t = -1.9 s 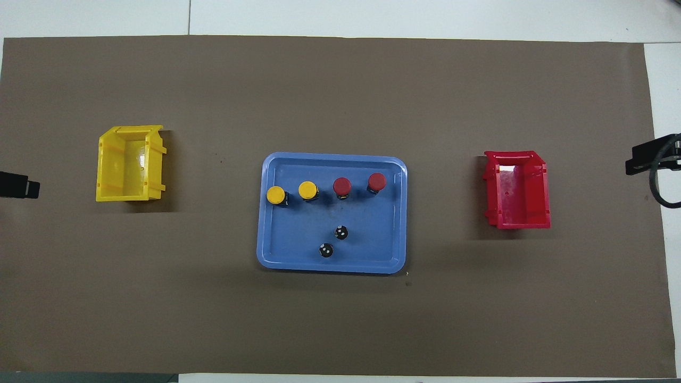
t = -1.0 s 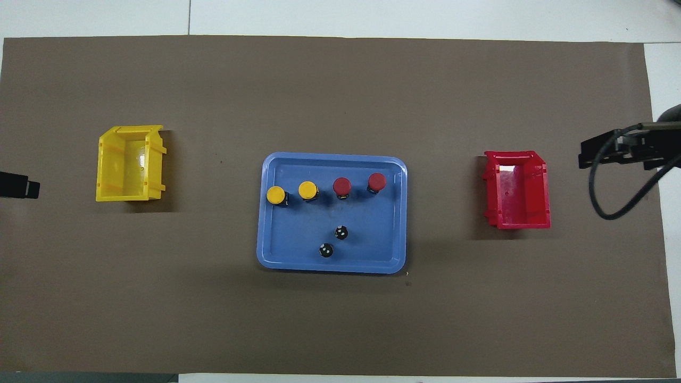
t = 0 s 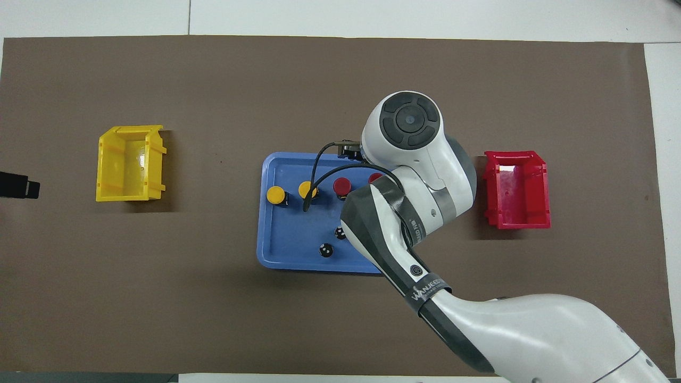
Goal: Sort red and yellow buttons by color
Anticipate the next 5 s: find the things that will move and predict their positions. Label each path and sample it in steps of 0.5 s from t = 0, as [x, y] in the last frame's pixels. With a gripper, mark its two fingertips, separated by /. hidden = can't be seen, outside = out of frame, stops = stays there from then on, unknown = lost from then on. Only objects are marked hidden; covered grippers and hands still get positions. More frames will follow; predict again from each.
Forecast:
red button: [376, 182] [376, 182] [376, 182] hidden hidden [504, 168] [530, 187] [521, 200] [517, 205] stops
yellow button: [277, 196] [277, 196] [277, 196] [277, 196] [277, 196] [277, 196] [277, 196] [277, 196] [277, 196] [277, 196] [200, 179]
robot's left gripper: [30, 189]/outside [31, 190]/outside [40, 191]/outside [32, 197]/outside [95, 176]/[35, 176] [229, 177]/[182, 180] [279, 191]/[238, 194] [288, 193]/[250, 196] [286, 192]/[264, 194] [280, 191]/[263, 193] [202, 169]/[181, 172]
robot's right gripper: [396, 162]/[355, 159] [397, 170]/[360, 168] [394, 174]/[362, 172] [387, 178]/[367, 177] [408, 163]/[390, 163] [538, 163]/[518, 165] [537, 182]/[519, 184] [524, 198]/[507, 200] [535, 197]/[509, 201] [524, 160]/[491, 164] [394, 161]/[360, 160]

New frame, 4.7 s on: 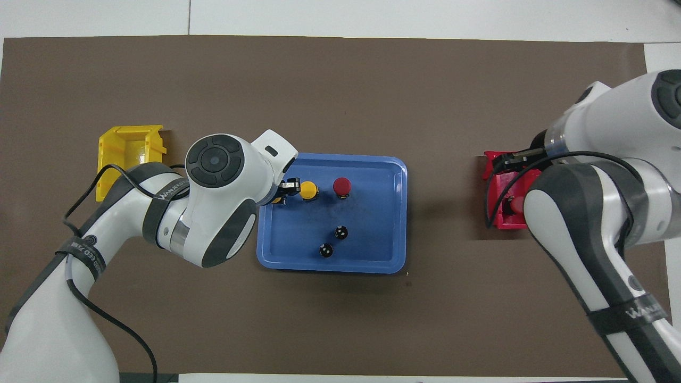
red button: [342, 187] [342, 187] hidden hidden hidden [546, 156] [536, 166] [524, 175] [519, 177] stops
yellow button: [277, 196] [164, 171] [107, 164] [116, 173] [123, 179] [126, 181] [127, 180] [127, 180] [127, 180] hidden [127, 180]
robot's left gripper: [270, 188]/[252, 190] [164, 162]/[144, 164] [106, 157]/[86, 158] [118, 167]/[100, 169] [130, 178]/[113, 179] [132, 176]/[113, 177] [124, 163]/[91, 164] [63, 152]/[5, 151] [71, 141]/[13, 143] [233, 158]/[185, 163] [317, 181]/[276, 186]
robot's right gripper: [480, 152]/[445, 153] [372, 168]/[340, 168] [358, 179]/[327, 179] [353, 185]/[329, 186] [383, 156]/[364, 156] [550, 141]/[531, 143] [538, 163]/[521, 166] [531, 173]/[514, 176] [525, 173]/[504, 177] [549, 160]/[517, 167] [626, 149]/[575, 158]

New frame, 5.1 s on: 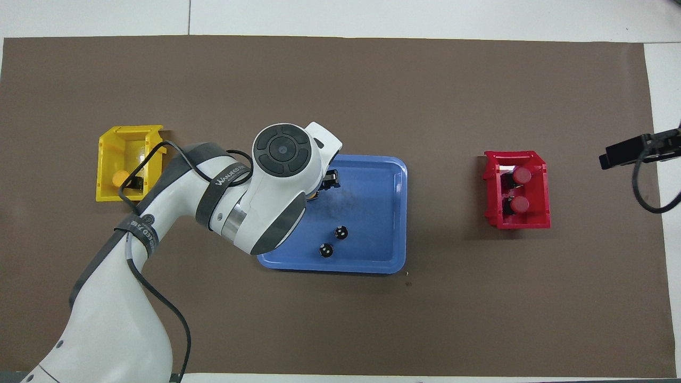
yellow button: [309, 190] hidden hidden [147, 124] [120, 135] [121, 145] stops
robot's left gripper: [322, 184]/[282, 189] [319, 188]/[289, 194] [292, 161]/[274, 166] [148, 120]/[126, 122] [104, 131]/[85, 128] [126, 143]/[108, 140] [127, 150]/[109, 148] [129, 148]/[111, 146] [132, 148]/[109, 145] [131, 144]/[103, 140] [119, 129]/[73, 125]
robot's right gripper: [659, 154]/[605, 161] outside/[640, 169] outside/[634, 170] stops

